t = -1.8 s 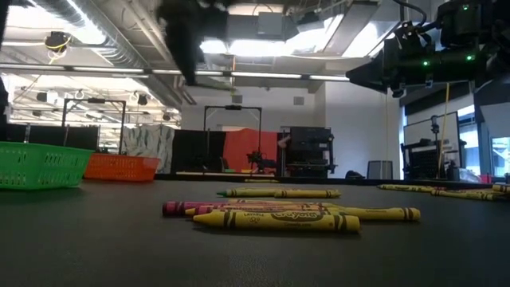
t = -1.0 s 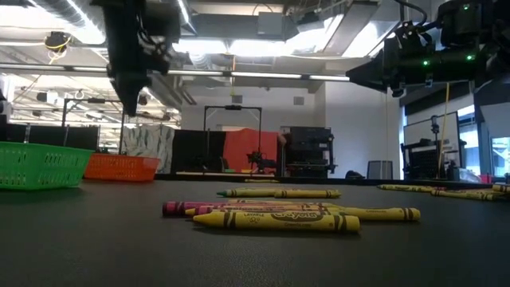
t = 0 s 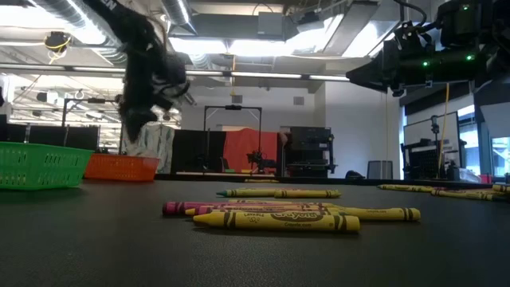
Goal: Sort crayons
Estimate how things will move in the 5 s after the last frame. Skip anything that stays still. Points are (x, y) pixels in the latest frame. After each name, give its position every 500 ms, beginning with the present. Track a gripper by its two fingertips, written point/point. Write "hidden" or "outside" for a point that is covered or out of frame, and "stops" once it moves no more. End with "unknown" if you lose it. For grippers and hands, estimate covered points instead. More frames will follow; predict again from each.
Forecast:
left gripper: (131, 143)/(134, 141) (172, 153)/(177, 151) (212, 162)/(219, 161) (253, 172)/(262, 171) (249, 178)/(255, 176) (250, 181)/(255, 179) (251, 180)/(254, 178) (255, 175)/(260, 171) (249, 183)/(253, 180) (246, 185)/(250, 183) (248, 179)/(250, 178)

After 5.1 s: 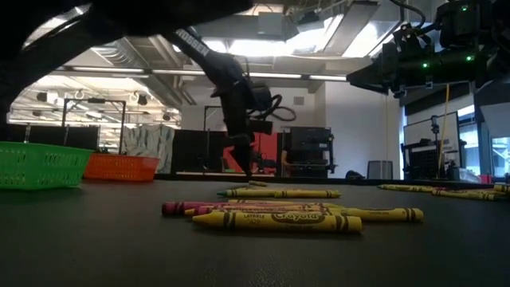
yellow-wrapped crayon: (257, 183) (254, 183) (258, 183) (254, 184) (251, 184) (248, 184) (243, 183) (238, 164) (219, 118) (172, 64) (108, 61)
left gripper: (249, 178)/(250, 176) (249, 179)/(253, 178) (243, 187)/(250, 183) (246, 186)/(252, 183) (245, 186)/(249, 183) (240, 186)/(244, 183) (236, 187)/(238, 185) (228, 166)/(231, 165) (209, 118)/(212, 118) (161, 65)/(164, 65) (98, 63)/(102, 63)

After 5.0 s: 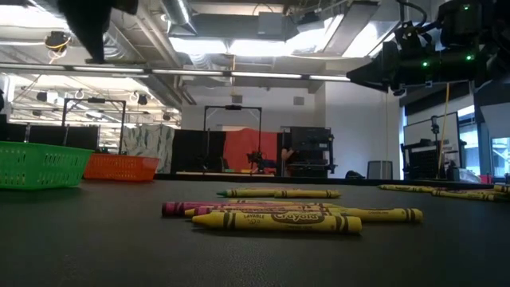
yellow-wrapped crayon: (108, 61) (83, 89) (29, 129) hidden hidden hidden hidden hidden hidden hidden hidden
left gripper: (98, 63)/(102, 63) (64, 89)/(68, 88) (0, 128)/(6, 125) (66, 110)/(73, 109) (137, 111)/(141, 110) (216, 140)/(211, 139) (248, 175)/(240, 173) (252, 186)/(244, 184) (258, 184)/(250, 181) (250, 188)/(242, 185) (253, 176)/(245, 174)

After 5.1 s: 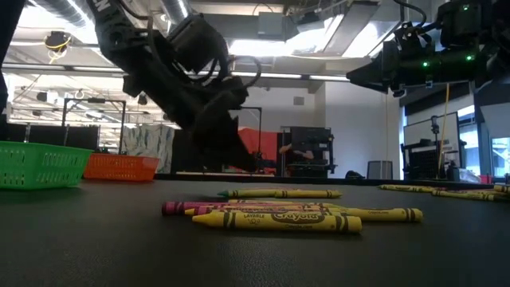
yellow-wrapped crayon: (257, 191) (257, 191) (255, 191) (250, 191) (244, 181) (217, 134) (183, 125) (146, 141) (133, 147) hidden hidden
orange-tipped crayon: (308, 194) (308, 194) (308, 194) (310, 195) (312, 195) (317, 195) stops
left gripper: (255, 172)/(246, 171) (251, 186)/(243, 183) (258, 182)/(250, 180) (254, 193)/(250, 191) (246, 184)/(243, 181) (215, 137)/(212, 135) (180, 126)/(178, 125) (141, 141)/(143, 140) (126, 147)/(128, 145) (122, 147)/(125, 145) (166, 143)/(162, 140)

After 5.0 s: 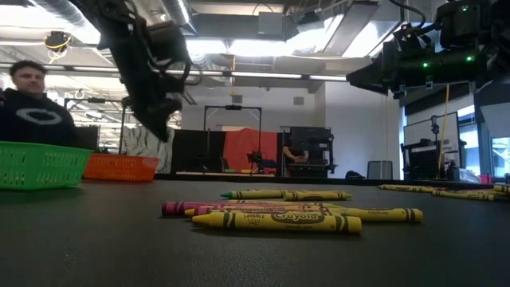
pink crayon: hidden hidden hidden hidden hidden hidden hidden hidden (272, 189) (272, 189) (272, 176)
left gripper: (166, 143)/(162, 140) (214, 131)/(205, 131) (254, 156)/(244, 157) (265, 183)/(255, 181) (260, 186)/(251, 184) (258, 190)/(251, 187) (266, 193)/(260, 191) (263, 191)/(259, 189) (260, 180)/(254, 178) (264, 176)/(259, 174) (264, 169)/(260, 167)

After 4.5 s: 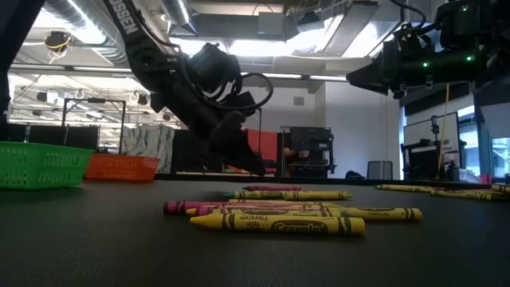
pink crayon: (272, 189) (272, 176) (273, 163) (249, 143) (130, 94) hidden hidden hidden hidden hidden hidden
left gripper: (264, 176)/(259, 174) (264, 169)/(260, 167) (264, 161)/(260, 160) (239, 145)/(237, 143) (115, 92)/(118, 90) outside outside outside outside (204, 97)/(177, 91) (265, 140)/(255, 136)
right gripper: (346, 77)/(351, 84) (346, 77)/(350, 84) (345, 77)/(349, 84) (346, 75)/(348, 83) (348, 63)/(344, 75) (348, 59)/(344, 71) (348, 57)/(344, 70) (348, 58)/(344, 70) stops

